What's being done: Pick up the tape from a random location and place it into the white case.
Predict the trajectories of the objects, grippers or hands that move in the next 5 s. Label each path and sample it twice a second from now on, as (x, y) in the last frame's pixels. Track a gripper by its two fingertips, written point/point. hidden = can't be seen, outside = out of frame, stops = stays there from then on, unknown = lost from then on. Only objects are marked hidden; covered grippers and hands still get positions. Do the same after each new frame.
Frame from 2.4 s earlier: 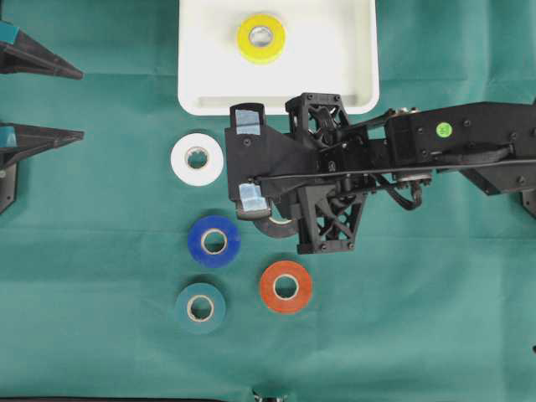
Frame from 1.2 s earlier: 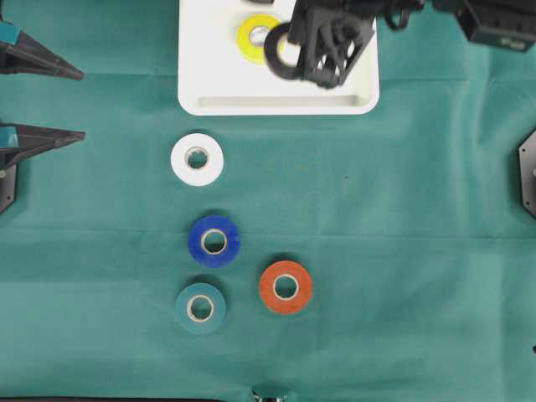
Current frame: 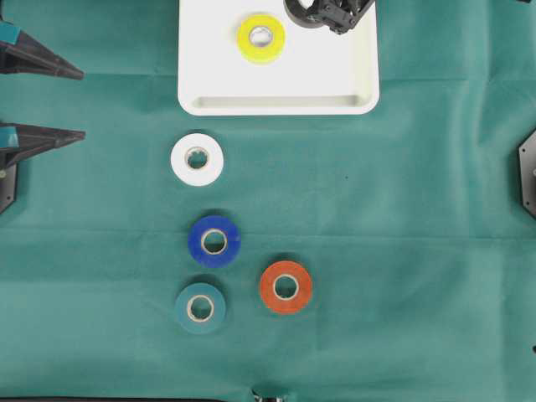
black tape roll: (310, 3) (316, 17) (314, 34) (315, 42) stops
right gripper: (317, 0)/(312, 0) (322, 0)/(318, 11) (321, 13)/(317, 27) (323, 21)/(318, 36) (324, 21)/(319, 36) (329, 13)/(321, 32) (335, 5)/(323, 27) (343, 0)/(327, 12) (348, 0)/(333, 5) (326, 10)/(315, 49) (301, 65)/(296, 129)

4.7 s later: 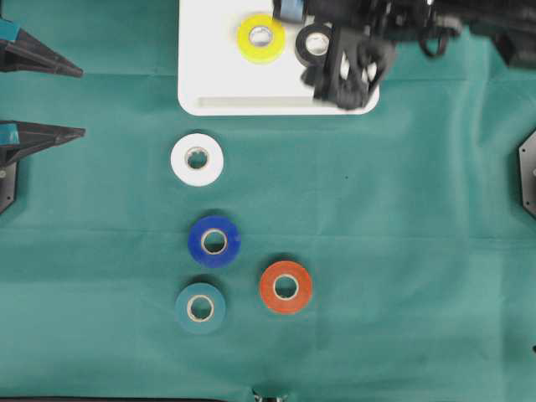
left gripper: (83, 74)/(85, 132) (83, 74)/(85, 132) (81, 71)/(84, 131) (80, 70)/(83, 129) (78, 69)/(80, 129) (75, 69)/(77, 128) (71, 96)/(66, 158) (73, 141)/(57, 205) (84, 152)/(68, 214) (119, 150)/(105, 212) (195, 157)/(183, 221)
right gripper: (312, 16)/(302, 77) (295, 94)/(292, 159) (320, 90)/(316, 156) (406, 79)/(405, 145) (458, 74)/(457, 138) (482, 74)/(480, 134) (489, 73)/(486, 133) stops

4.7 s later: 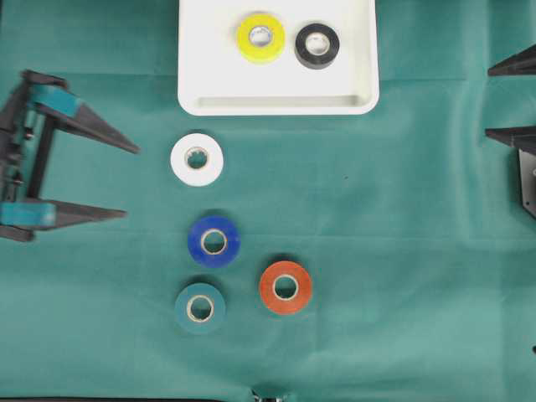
left gripper: (139, 151)/(126, 214) (231, 161)/(219, 225) (247, 163)/(235, 226) (239, 167)/(227, 233) (233, 170)/(221, 239) (233, 170)/(221, 240) (233, 171)/(221, 240) (231, 177)/(218, 241) (229, 184)/(217, 244) (228, 190)/(216, 245) (226, 199)/(216, 242)

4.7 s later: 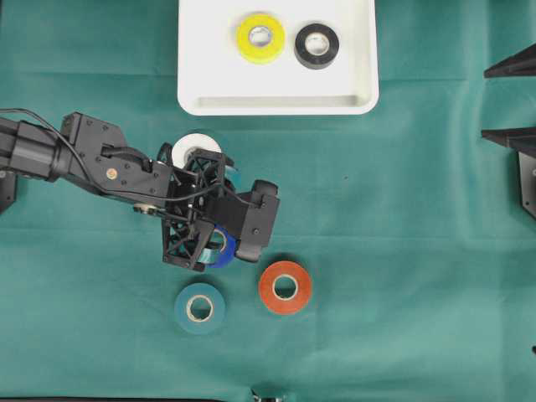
blue tape roll: (214, 241) (214, 243) (214, 245) (213, 246) (211, 246) (203, 242) (193, 237) (193, 237) (196, 225) (206, 151) (200, 54)
left gripper: (228, 192)/(216, 245) (224, 204)/(216, 241) (221, 217)/(217, 238) (219, 219)/(215, 237) (217, 218)/(213, 237) (209, 211)/(205, 233) (200, 203)/(196, 226) (200, 203)/(196, 226) (202, 191)/(198, 214) (207, 117)/(206, 140) (196, 23)/(198, 44)

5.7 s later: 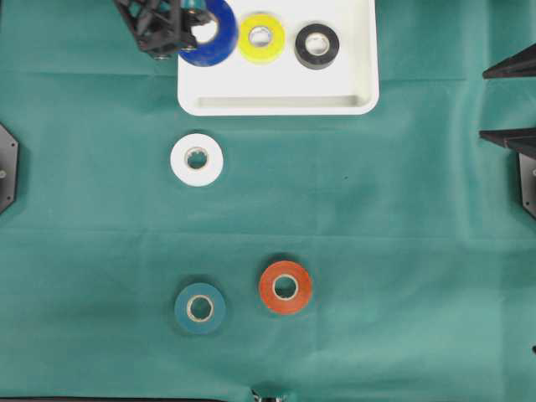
blue tape roll: (204, 32) (239, 34) (239, 36) (234, 70) (230, 75) (227, 79) (226, 75) stops
left gripper: (199, 0)/(203, 21) (234, 2)/(237, 23) (234, 4)/(237, 25) (230, 41)/(233, 61) (227, 47)/(230, 66) (224, 53)/(227, 71) (224, 44)/(229, 76) (223, 32)/(229, 79) (221, 20)/(227, 74) (219, 5)/(226, 63) (214, 0)/(221, 52)

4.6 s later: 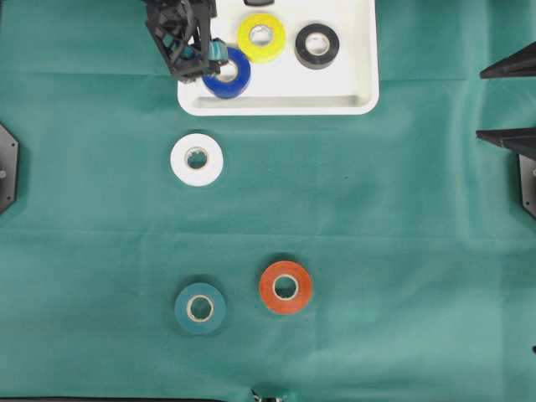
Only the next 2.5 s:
left gripper: (219, 1)/(225, 60) (213, 0)/(220, 50) (212, 2)/(219, 52) (202, 20)/(208, 74) (193, 39)/(197, 96) (184, 56)/(186, 116)

